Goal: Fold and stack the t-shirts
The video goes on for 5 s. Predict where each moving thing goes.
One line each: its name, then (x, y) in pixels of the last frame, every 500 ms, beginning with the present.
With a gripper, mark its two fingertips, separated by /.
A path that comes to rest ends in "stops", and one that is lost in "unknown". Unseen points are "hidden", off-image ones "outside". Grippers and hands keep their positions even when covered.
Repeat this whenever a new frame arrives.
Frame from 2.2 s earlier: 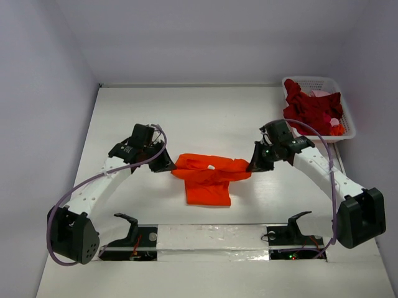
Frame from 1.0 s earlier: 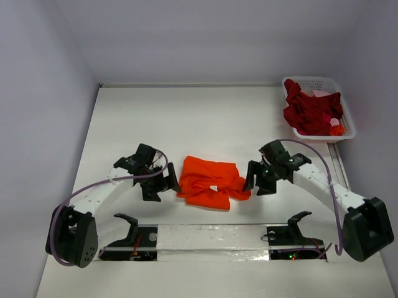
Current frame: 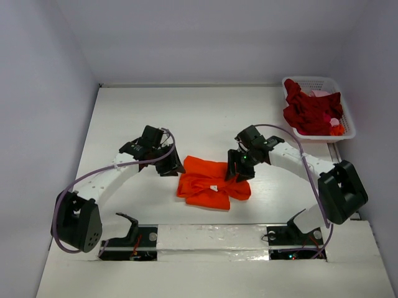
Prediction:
robot's left gripper: (179, 174)/(185, 172) (183, 179)/(190, 178) (186, 182)/(193, 181) (184, 181)/(191, 181) (187, 183)/(190, 183) (189, 184)/(190, 184) (189, 183)/(191, 183) stops
robot's right gripper: (225, 180)/(235, 182) (224, 180)/(235, 181) (228, 181)/(239, 182) (228, 181)/(239, 182) (228, 182)/(239, 183) (230, 178)/(238, 179) (233, 180)/(238, 180) (237, 181)/(237, 181) (241, 179)/(241, 179) (246, 191)/(246, 191) (250, 198)/(250, 198)

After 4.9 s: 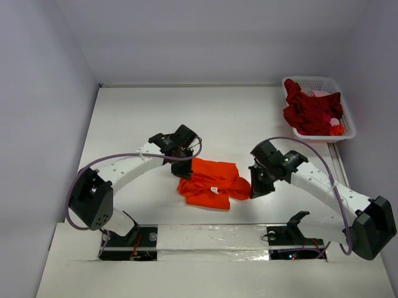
robot's right gripper: (250, 198)/(250, 198) (239, 189)/(248, 189) (232, 185)/(240, 185) (228, 177)/(236, 177) (234, 182)/(237, 182) (234, 182)/(239, 182) (233, 179)/(239, 179) (234, 180)/(236, 180) (237, 178)/(237, 178) (246, 189)/(246, 189) (248, 196)/(248, 196)

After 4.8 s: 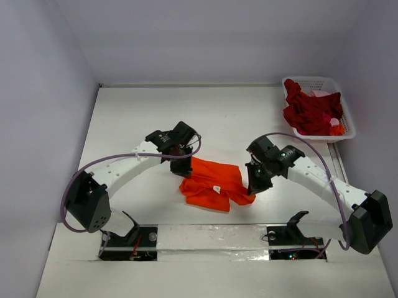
orange t-shirt: (214, 184) (214, 184) (213, 185) (213, 185) (213, 186) (212, 188) (212, 190) stops
robot's left gripper: (189, 177)/(190, 177) (186, 189)/(188, 189) (186, 192)/(187, 192) (185, 193)/(186, 193) (184, 191)/(186, 191) (181, 197)/(182, 197) (179, 202)/(180, 202) (179, 202)/(180, 202) (165, 206)/(187, 203) (176, 174)/(193, 171) (197, 174)/(198, 174)
robot's right gripper: (248, 195)/(248, 195) (245, 199)/(245, 199) (236, 206)/(236, 206) (238, 211)/(238, 211) (239, 209)/(239, 209) (240, 212)/(240, 212) (243, 215)/(243, 215) (243, 217)/(243, 217) (235, 220)/(255, 216) (233, 195)/(236, 195) (221, 193)/(221, 193)

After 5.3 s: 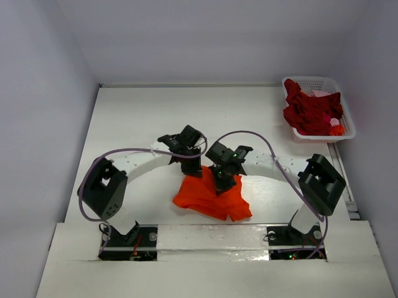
orange t-shirt: (211, 192) (211, 191) (209, 183) (207, 168) (209, 152) (206, 141) (206, 137) (207, 137) (205, 136) (203, 135) (199, 135)
robot's left gripper: (201, 177)/(202, 177) (205, 181)/(206, 181) (192, 173)/(193, 172) (192, 162)/(192, 162) (194, 145)/(195, 144) (192, 134)/(193, 134) (193, 129)/(194, 129) (192, 132)/(192, 132) (191, 130)/(192, 130) (190, 129)/(191, 129) (180, 129)/(197, 122)
robot's right gripper: (217, 194)/(217, 194) (219, 193)/(219, 193) (215, 183)/(215, 183) (213, 167)/(213, 167) (217, 150)/(217, 150) (218, 136)/(218, 136) (218, 133)/(218, 133) (219, 128)/(219, 128) stops

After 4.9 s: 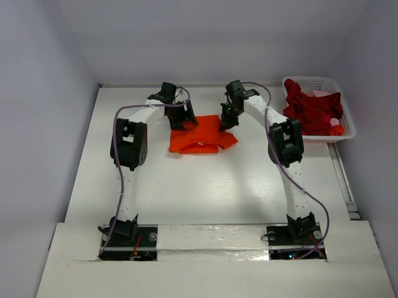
robot's left gripper: (185, 130)/(197, 124) (175, 125)/(193, 118) (178, 120)/(180, 119) (179, 124)/(181, 124) (181, 127)/(183, 126) (183, 128)/(185, 128) (194, 132)/(196, 131) (191, 134)/(193, 133) (187, 134)/(196, 130) (180, 133)/(198, 127) (183, 118)/(201, 112)
robot's right gripper: (220, 131)/(220, 131) (223, 129)/(223, 129) (220, 124)/(220, 124) (209, 137)/(209, 137) (210, 145)/(210, 145) (212, 148)/(212, 148) (215, 152)/(215, 152) (217, 150)/(217, 150) (219, 154)/(219, 154) stops

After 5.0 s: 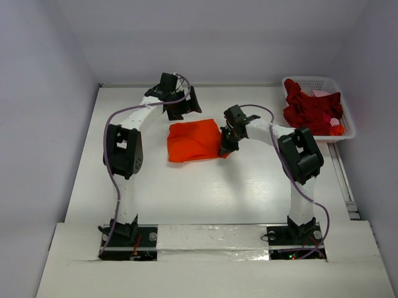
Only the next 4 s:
robot's left gripper: (183, 118)/(201, 112) (146, 89)/(168, 81) (120, 112)/(142, 102) (109, 121)/(133, 113) (109, 130)/(132, 122) (114, 142)/(136, 135) (125, 146)/(147, 144) (122, 145)/(144, 143) (120, 143)/(142, 139)
robot's right gripper: (218, 155)/(218, 155) (226, 116)/(235, 118) (267, 89)/(289, 95) (292, 91)/(313, 101) (294, 98)/(315, 106) (292, 106)/(313, 113) (290, 112)/(311, 119) stops

